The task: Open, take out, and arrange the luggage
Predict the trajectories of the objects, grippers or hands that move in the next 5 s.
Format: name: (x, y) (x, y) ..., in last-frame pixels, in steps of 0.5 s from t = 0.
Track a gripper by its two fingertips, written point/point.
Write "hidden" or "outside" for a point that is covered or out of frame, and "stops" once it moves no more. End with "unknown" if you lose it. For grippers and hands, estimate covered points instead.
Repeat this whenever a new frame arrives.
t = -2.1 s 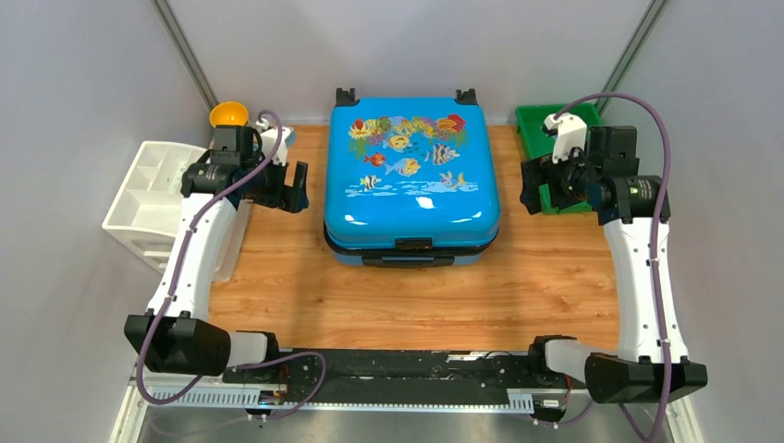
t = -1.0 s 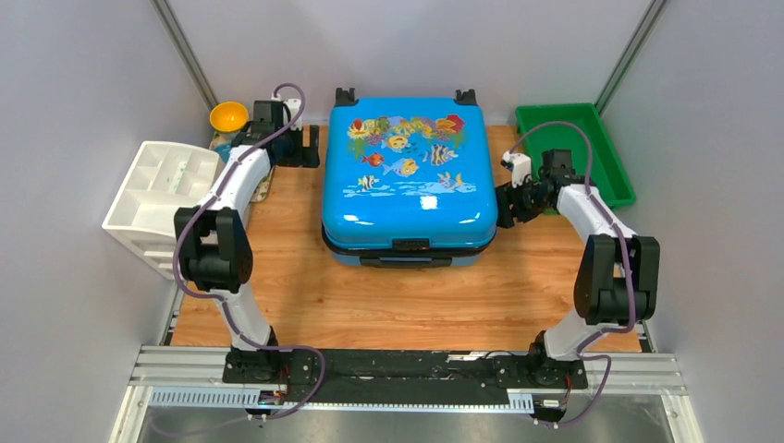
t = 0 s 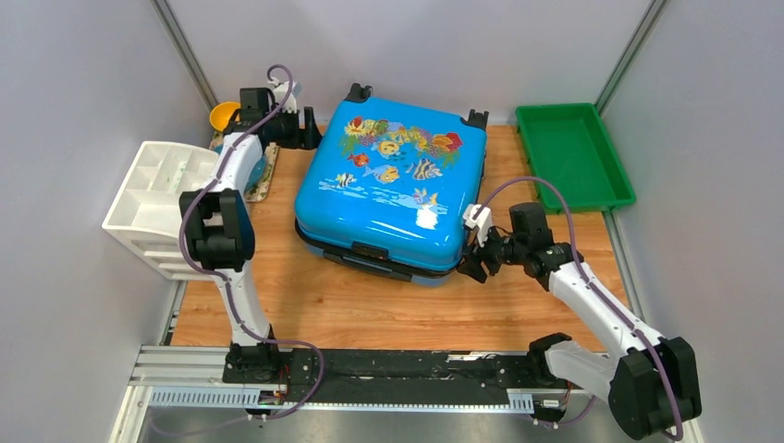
blue fish-print suitcase: (391, 187) (383, 187) (364, 179) (359, 176) (359, 176) (368, 174) (377, 172) (384, 170) (377, 168) (368, 165) (366, 164)
robot's left gripper: (306, 139)/(326, 141) (271, 170)/(297, 170) (285, 260)/(306, 248) (292, 257)/(309, 241) (302, 258)/(313, 245) (307, 239)/(307, 239) (303, 214)/(303, 214) (302, 213)/(302, 213) (299, 212)/(299, 212) (286, 204)/(286, 204) (285, 202)/(285, 202)
robot's right gripper: (456, 270)/(465, 252) (435, 278)/(443, 260) (398, 257)/(409, 238) (449, 215)/(468, 199) (471, 222)/(494, 214) (485, 213)/(507, 209) (486, 230)/(504, 219) (461, 226)/(468, 219) (448, 214)/(453, 209) (429, 213)/(435, 206) (440, 217)/(446, 212)

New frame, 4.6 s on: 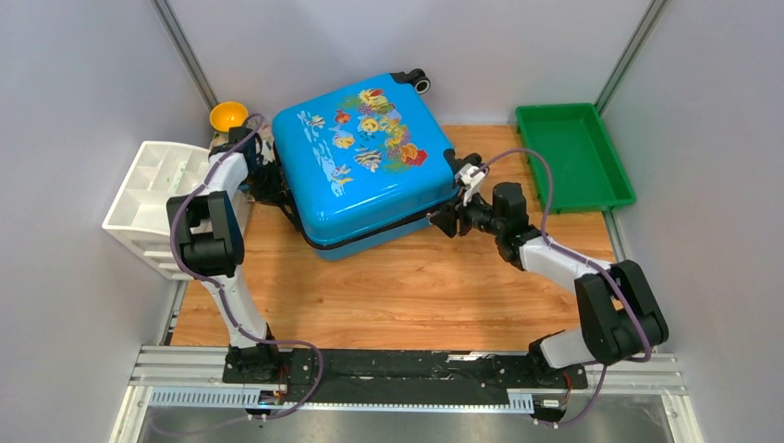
robot's left gripper: (285, 203)/(285, 203) (285, 202)/(286, 202) (287, 202)/(287, 202) (287, 202)/(287, 201) (287, 201)/(287, 201) (287, 201)/(287, 201) (287, 202)/(287, 202) (287, 195)/(287, 195) (288, 190)/(288, 190) (273, 183)/(288, 177) (251, 141)/(271, 135)
robot's right gripper: (430, 218)/(440, 209) (439, 223)/(448, 217) (437, 233)/(446, 227) (432, 222)/(440, 217) (430, 218)/(436, 215) (446, 212)/(446, 212) (462, 200)/(462, 200) (461, 180)/(461, 180) (454, 153)/(454, 153) (472, 146)/(480, 144) (474, 162)/(484, 163)

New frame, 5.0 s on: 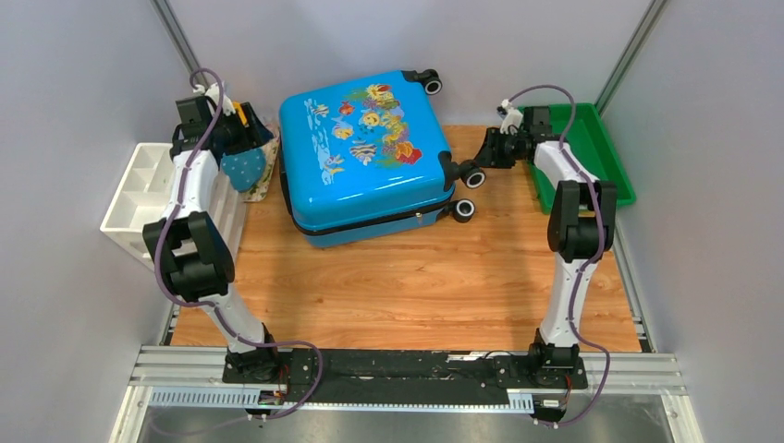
blue fish-print suitcase: (369, 158) (371, 165) (375, 172) (375, 177) (369, 175) (371, 159) stops
robot's left gripper: (251, 141)/(271, 134) (270, 142)/(286, 135) (305, 126)/(319, 121) (261, 144)/(282, 141) (274, 200)/(292, 197) (278, 166)/(293, 160) (280, 179)/(296, 174) (280, 183)/(297, 181) (296, 166)/(313, 175) (380, 194)/(381, 213) (391, 228)/(391, 243)
robot's right gripper: (472, 164)/(482, 165) (451, 207)/(456, 208) (441, 243)/(446, 243) (451, 227)/(457, 224) (408, 239)/(413, 233) (444, 191)/(463, 177) (417, 223)/(432, 212) (405, 218)/(413, 210) (415, 213)/(415, 213) (422, 208)/(422, 208) (440, 199)/(440, 199)

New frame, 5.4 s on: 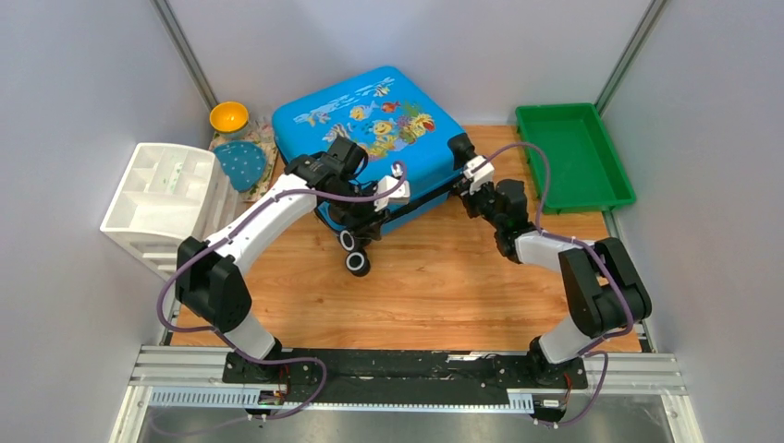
blue fish-print suitcase: (369, 155) (362, 151) (358, 151) (357, 150) (353, 149) (348, 148) stops
robot's left gripper: (378, 225)/(379, 237) (349, 222)/(352, 231) (343, 222)/(347, 235) (343, 223)/(347, 236) (335, 221)/(340, 233) (324, 218)/(329, 230) (323, 218)/(327, 229) (322, 218)/(327, 228) (322, 217)/(326, 227) (321, 217)/(326, 226) (329, 204)/(338, 216)
robot's right gripper: (461, 189)/(461, 189) (487, 163)/(487, 163) (470, 172)/(484, 159) (463, 175)/(470, 163) (443, 190)/(449, 182) (421, 203)/(433, 195) (431, 191)/(431, 191) (441, 189)/(441, 189) (440, 184)/(440, 184) (450, 151)/(450, 151) (448, 134)/(455, 132)

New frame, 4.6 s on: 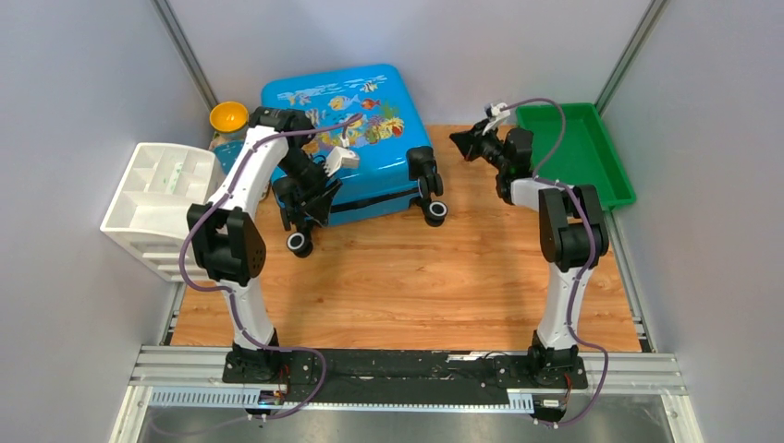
blue fish-print suitcase: (347, 148) (346, 148) (345, 148) (345, 149) (353, 157) (364, 168) (373, 169) (376, 168) (366, 165) stops
robot's left gripper: (322, 214)/(327, 224) (331, 193)/(342, 205) (269, 128)/(296, 130) (250, 144)/(279, 140) (252, 138)/(280, 133) (297, 134)/(315, 131) (319, 111)/(334, 114) (289, 141)/(311, 147) (292, 161)/(311, 167) (296, 153)/(315, 159) (296, 153)/(314, 160)
robot's right gripper: (453, 135)/(453, 135) (449, 138)/(463, 133) (436, 134)/(459, 129) (414, 186)/(439, 175) (415, 194)/(433, 185) (421, 248)/(441, 230) (469, 227)/(483, 210) (439, 241)/(446, 228) (406, 244)/(416, 226) (443, 226)/(459, 208) (436, 229)/(445, 218)

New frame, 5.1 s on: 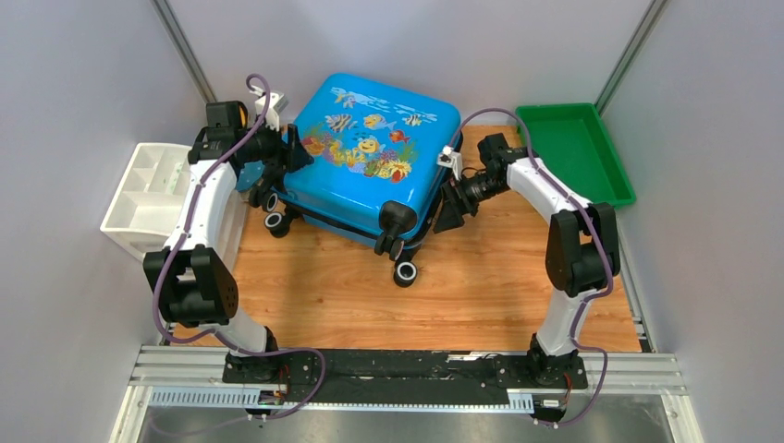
blue fish-print suitcase: (366, 165) (366, 165) (366, 165) (366, 165) (366, 165) (366, 165) (366, 165) (366, 165) (356, 164) stops
robot's left gripper: (296, 153)/(314, 160) (297, 151)/(314, 157) (297, 150)/(314, 156) (305, 154)/(322, 163) (314, 171)/(329, 184) (313, 166)/(329, 179) (311, 163)/(327, 176) (292, 144)/(308, 151) (296, 164)/(315, 174) (329, 244)/(344, 259) (349, 246)/(360, 256)
robot's right gripper: (435, 230)/(443, 220) (431, 226)/(435, 221) (432, 225)/(433, 223) (439, 221)/(439, 221) (438, 210)/(438, 210) (433, 229)/(442, 216) (431, 229)/(432, 228) (433, 229)/(433, 229) (406, 233)/(406, 233) (396, 234)/(396, 234) (398, 232)/(398, 232)

